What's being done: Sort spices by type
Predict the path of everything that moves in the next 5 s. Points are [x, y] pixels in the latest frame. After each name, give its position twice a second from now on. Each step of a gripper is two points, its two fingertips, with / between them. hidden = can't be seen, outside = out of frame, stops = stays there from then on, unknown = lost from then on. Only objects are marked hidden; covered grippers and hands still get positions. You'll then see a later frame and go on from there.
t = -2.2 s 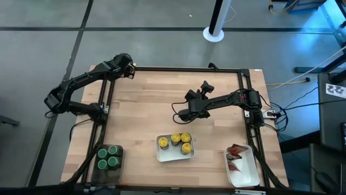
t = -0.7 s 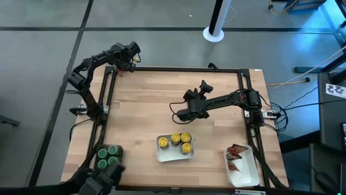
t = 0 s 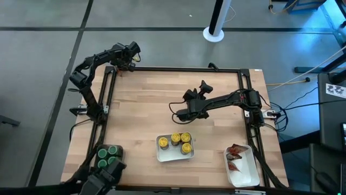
brown spice packet: [119, 70] [120, 71] [121, 71] [124, 78] [128, 87] [127, 87] [127, 87] [127, 87] [127, 87] [125, 87] [128, 90]
robot's left gripper: [115, 64]/[119, 66] [116, 65]/[119, 66] [117, 67]/[117, 67] [125, 71]/[125, 71] [136, 80]/[136, 80] [132, 77]/[132, 77] [126, 78]/[129, 81] [125, 83]/[127, 84] [127, 85]/[128, 86] [128, 86]/[128, 87] [129, 90]/[129, 91]
robot's right gripper: [196, 88]/[203, 80] [196, 88]/[203, 80] [195, 88]/[203, 80] [196, 89]/[203, 81] [195, 98]/[202, 89] [195, 101]/[203, 92] stops

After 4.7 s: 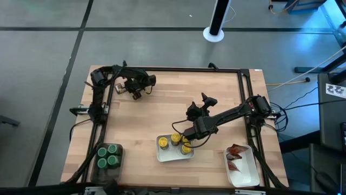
brown spice packet: [124, 87] [131, 93] [150, 103] [159, 106] [164, 108] [165, 107] [165, 107] [166, 107] [167, 106] [169, 105] [170, 105]
robot's left gripper: [126, 87]/[126, 88] [134, 93]/[134, 94] [153, 104]/[154, 105] [167, 102]/[167, 103] [156, 100]/[156, 101] [156, 105]/[157, 106] [155, 105]/[155, 106] [157, 109]/[158, 110] [158, 110]/[159, 112] [158, 112]/[158, 113] [161, 108]/[161, 109]
robot's right gripper: [193, 101]/[202, 93] [194, 101]/[203, 93] [195, 101]/[203, 92] [199, 91]/[209, 82] [190, 90]/[199, 81] [174, 93]/[183, 85] [176, 96]/[184, 86] [175, 103]/[180, 92] [172, 103]/[177, 93] [172, 100]/[179, 94] [173, 100]/[180, 93]

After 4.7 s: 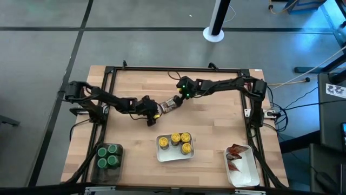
brown spice packet: [169, 105] [170, 105] [171, 105] [171, 104] [171, 104] [174, 104] [178, 103] [182, 102] [193, 112] [207, 138] [226, 161]
robot's left gripper: [158, 112]/[158, 113] [162, 107]/[162, 108] [163, 107]/[164, 108] [164, 108]/[164, 109] [163, 108]/[164, 109] [163, 108]/[164, 109] [162, 109]/[162, 110] [159, 105]/[159, 106] [158, 108]/[158, 109] [161, 119]/[161, 121] [165, 120]/[165, 122]
robot's right gripper: [173, 100]/[180, 93] [173, 100]/[180, 93] [174, 101]/[181, 95] [172, 103]/[179, 97] [170, 105]/[175, 101] [172, 104]/[172, 103] [173, 101]/[173, 100] [180, 97]/[180, 97] [195, 109]/[195, 109] [210, 135]/[210, 135] [228, 160]/[228, 160]

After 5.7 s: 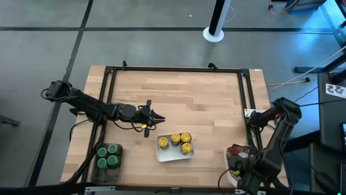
brown spice packet: [238, 164] [237, 166] [236, 168] hidden [236, 172] stops
robot's left gripper: [165, 119]/[165, 121] [166, 119]/[165, 121] [165, 119]/[165, 121] [165, 119]/[165, 121] [165, 119]/[165, 121] [165, 119]/[165, 121] [166, 118]/[166, 120] [156, 108]/[156, 109] [143, 105]/[143, 107] [137, 107]/[137, 108] [137, 110]/[137, 111]
robot's right gripper: [240, 170]/[240, 169] [238, 168]/[238, 167] [235, 172]/[236, 167] [230, 174]/[231, 164] [211, 147]/[210, 140] [211, 121]/[211, 118] [210, 114]/[210, 114] [216, 113]/[216, 113] stops

